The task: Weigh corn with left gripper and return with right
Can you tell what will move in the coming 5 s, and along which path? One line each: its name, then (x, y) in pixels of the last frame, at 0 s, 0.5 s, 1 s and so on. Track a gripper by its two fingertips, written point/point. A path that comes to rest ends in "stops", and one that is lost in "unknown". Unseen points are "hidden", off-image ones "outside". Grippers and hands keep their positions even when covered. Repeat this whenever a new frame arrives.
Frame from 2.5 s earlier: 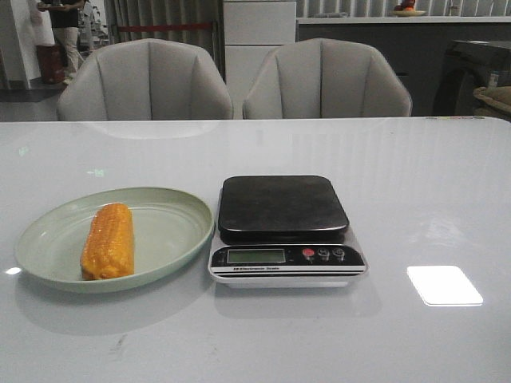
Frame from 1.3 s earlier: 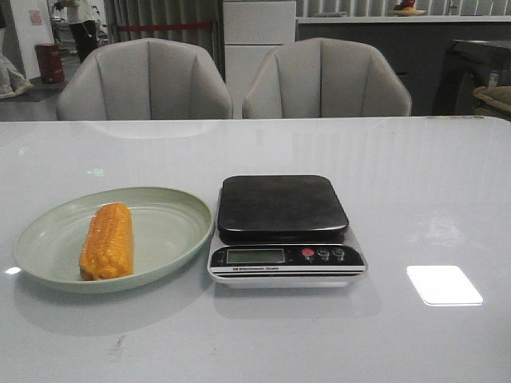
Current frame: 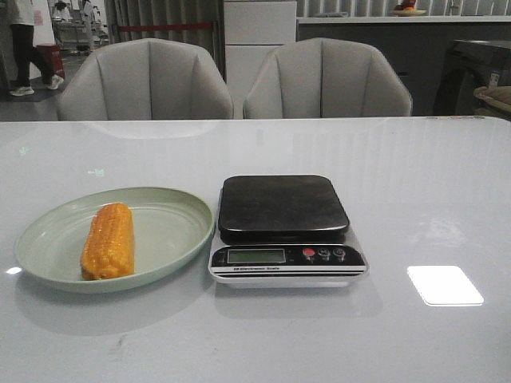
orange corn cob: (109, 242) (109, 242) (109, 242) (139, 226) (190, 200) (240, 174) (263, 189) (268, 194) stops
robot's left gripper: outside outside (65, 176)/(125, 172) (91, 266)/(149, 264) (139, 249)/(170, 248) (241, 180)/(271, 177) (263, 218)/(308, 214) (241, 153)/(290, 153) (101, 64)/(159, 64) outside outside

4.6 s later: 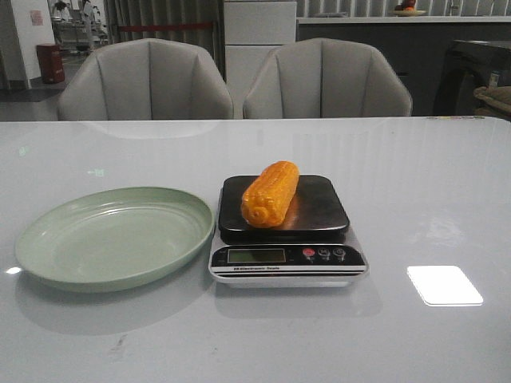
orange corn cob: (271, 194) (271, 194) (271, 194) (271, 194) (271, 194) (271, 194) (271, 194) (222, 195) (117, 203) (100, 241) (100, 241)
robot's right gripper: outside outside outside outside outside (284, 86)/(347, 97) (238, 181)/(295, 187) (235, 210)/(279, 215) (73, 233)/(126, 242) (82, 218)/(151, 217) (242, 76)/(304, 70)

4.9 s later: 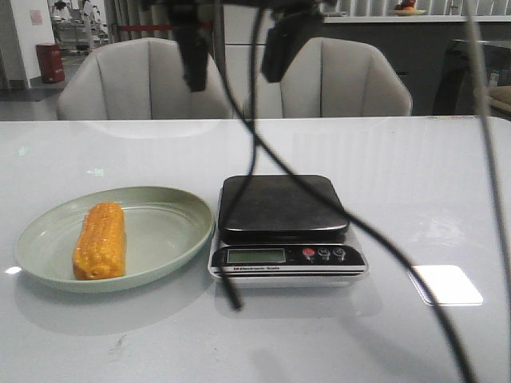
robot's right gripper: (202, 94)/(264, 88) (370, 63)/(440, 59) outside outside outside outside outside outside outside outside outside

